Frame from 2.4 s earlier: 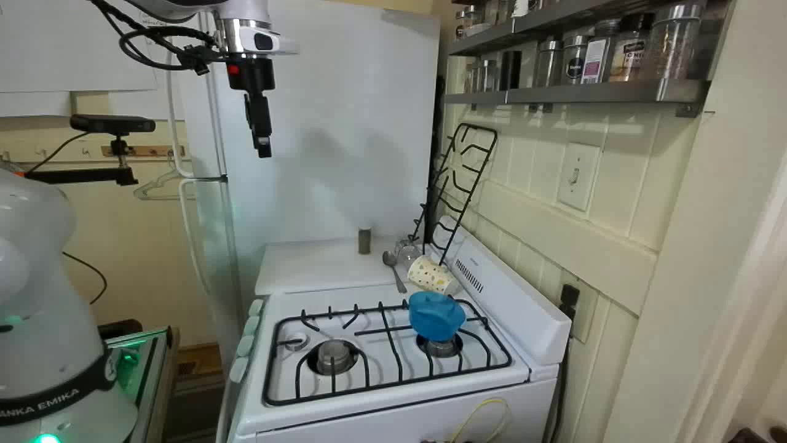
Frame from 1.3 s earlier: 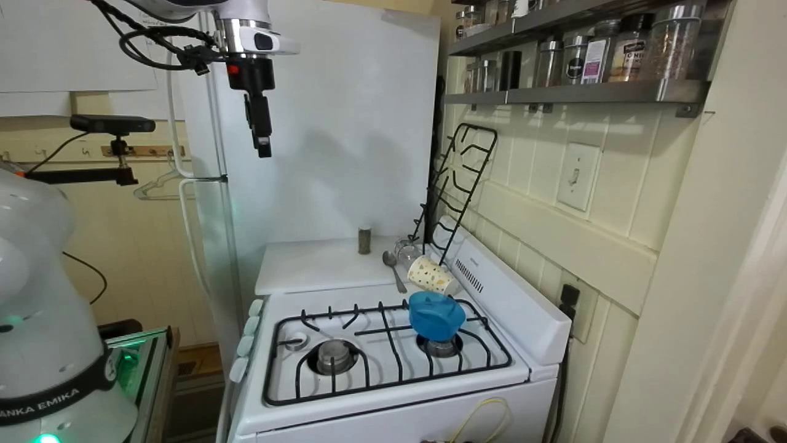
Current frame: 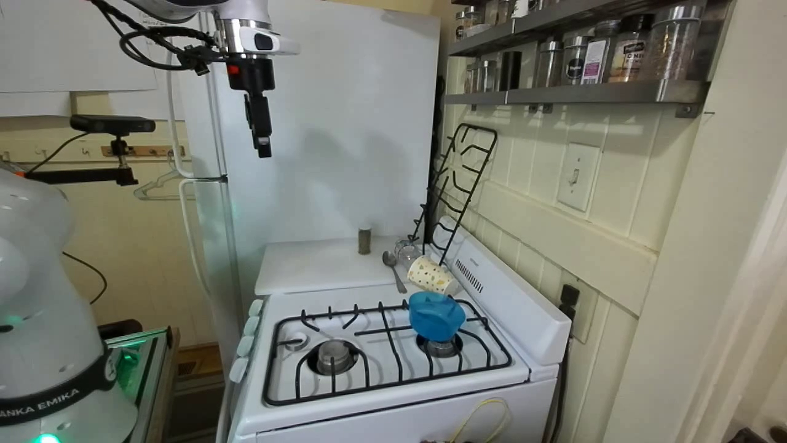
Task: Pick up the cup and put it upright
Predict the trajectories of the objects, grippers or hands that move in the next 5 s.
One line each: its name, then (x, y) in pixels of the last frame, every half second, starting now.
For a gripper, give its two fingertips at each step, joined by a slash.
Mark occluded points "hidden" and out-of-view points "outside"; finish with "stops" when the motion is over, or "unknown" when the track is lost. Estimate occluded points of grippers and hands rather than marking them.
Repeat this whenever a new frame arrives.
gripper: (267, 158)/(262, 151) (267, 158)/(262, 151) (267, 158)/(262, 151) (268, 158)/(263, 150) (316, 175)/(310, 161) (350, 195)/(341, 179) (350, 235)/(344, 220) (356, 249)/(353, 235) (390, 251)/(389, 239) (393, 252)/(393, 240) (402, 252)/(400, 245)

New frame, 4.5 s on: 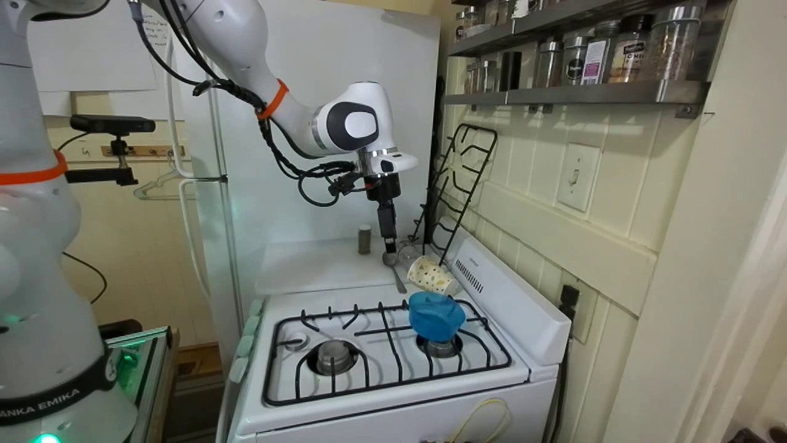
patterned paper cup: (429, 276) (429, 276) (429, 276) (429, 276) (429, 276) (429, 276) (431, 276) (432, 270) (417, 242) (370, 218) (339, 209)
gripper: (393, 252)/(393, 240) (402, 252)/(399, 245) (403, 253)/(396, 249) (414, 259)/(406, 257) (422, 257)/(412, 254) (429, 265)/(415, 261) (433, 270)/(423, 268) (432, 266)/(430, 265) (419, 236)/(418, 236) (374, 214)/(373, 214) (333, 208)/(332, 208)

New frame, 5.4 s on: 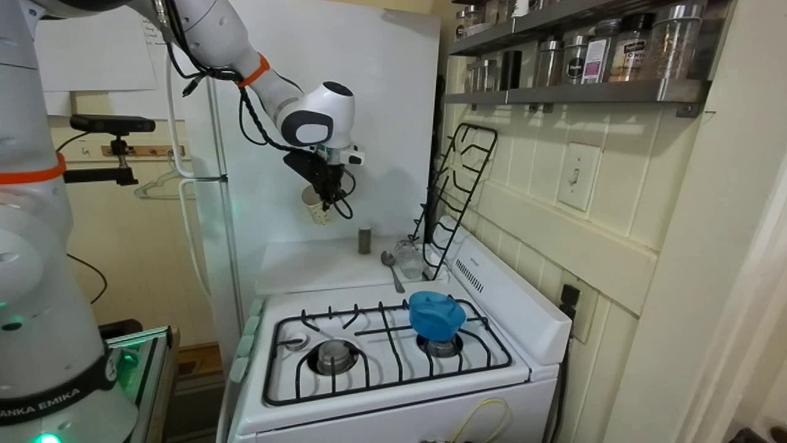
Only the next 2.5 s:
patterned paper cup: (318, 204) (316, 222) (313, 239) (316, 251) stops
gripper: (326, 210)/(325, 210) (316, 234)/(316, 233) (316, 239)/(316, 239) (317, 250)/(316, 246) (321, 249)/(316, 236) (337, 223)/(330, 207)

